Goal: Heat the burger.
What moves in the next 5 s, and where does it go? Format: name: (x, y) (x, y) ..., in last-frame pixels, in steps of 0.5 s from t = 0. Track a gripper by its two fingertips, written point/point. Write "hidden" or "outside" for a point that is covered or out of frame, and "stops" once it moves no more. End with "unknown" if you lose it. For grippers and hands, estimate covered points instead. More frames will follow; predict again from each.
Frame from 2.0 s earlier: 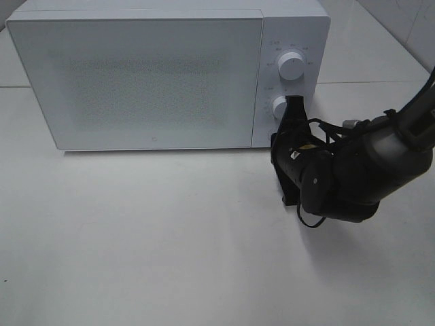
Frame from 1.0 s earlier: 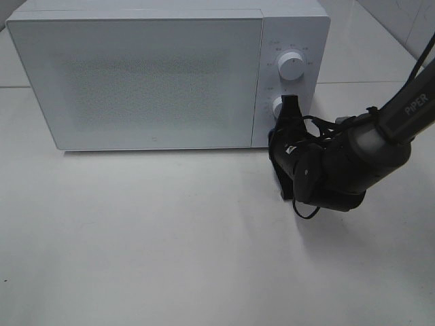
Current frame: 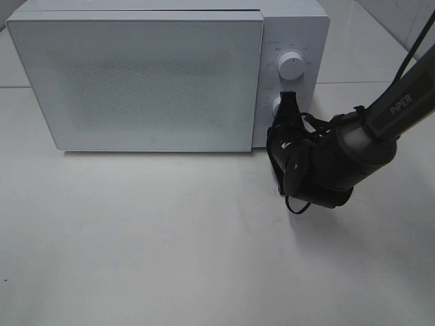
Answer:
white microwave door: (144, 85) (115, 125) (87, 150) (76, 156) stops
right gripper: (276, 132)/(276, 137) (276, 132)/(276, 137) (276, 131)/(276, 136) (277, 140)/(277, 144) (278, 155)/(280, 159) (280, 171)/(282, 174) (295, 194)/(298, 196) (312, 204)/(316, 207) (323, 205)/(328, 207) (345, 209)/(349, 212) (347, 196)/(351, 200)

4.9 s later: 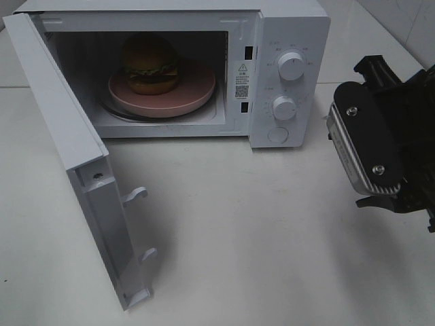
right gripper: (356, 202)/(360, 205) (311, 175)/(315, 178) (256, 151)/(260, 154) (213, 141)/(217, 144) (189, 137)/(194, 140) (172, 130)/(176, 138) (169, 113)/(167, 136) (170, 102)/(168, 126) (173, 103)/(171, 117) (175, 106)/(174, 114) (176, 109)/(175, 117)

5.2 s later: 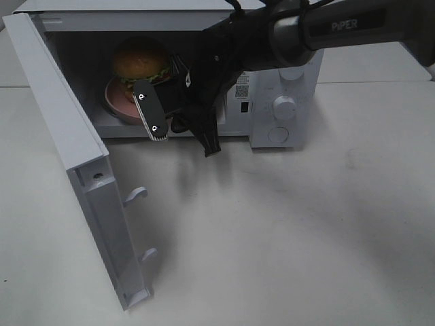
burger: (143, 69) (141, 77) (148, 88) (169, 94) (198, 100) (233, 111) (286, 121) (364, 110) (412, 115) hidden hidden
pink plate: (160, 92) (162, 99) (170, 110) (194, 118) (224, 130) (261, 148) (318, 163) (394, 154) (433, 159) (434, 168) hidden
right gripper: (176, 111)/(175, 119) (184, 116)/(182, 124) (198, 128)/(196, 137) (229, 139)/(227, 147) (265, 157)/(263, 165) (307, 184)/(305, 195) (360, 211)/(364, 224) (434, 188)/(434, 200) (434, 189)/(434, 199) (434, 201)/(434, 211) (434, 231)/(434, 240)

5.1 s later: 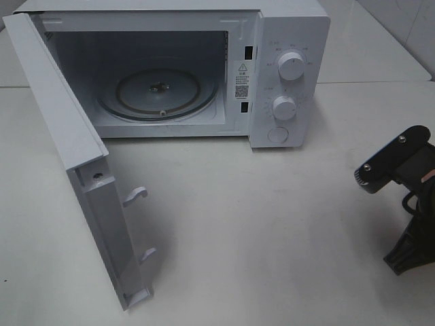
right gripper: (434, 238)/(434, 247) (434, 241)/(434, 250) (434, 241)/(434, 250) (434, 231)/(427, 250) (420, 218)/(400, 237) (389, 223)/(381, 238) (413, 231)/(419, 249) outside outside outside outside

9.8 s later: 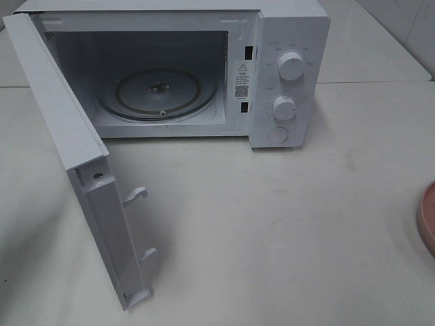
white microwave door: (76, 156) (83, 152) (115, 132) (133, 114) (141, 96) (144, 85) stops
left gripper: outside (39, 117)/(42, 124) (74, 118)/(77, 125) (102, 106)/(106, 111) (132, 84)/(137, 87) (163, 75)/(169, 78) (180, 82)/(185, 85) (187, 86)/(192, 89) (164, 80)/(169, 83) (216, 120)/(223, 124) (178, 209)/(186, 200)

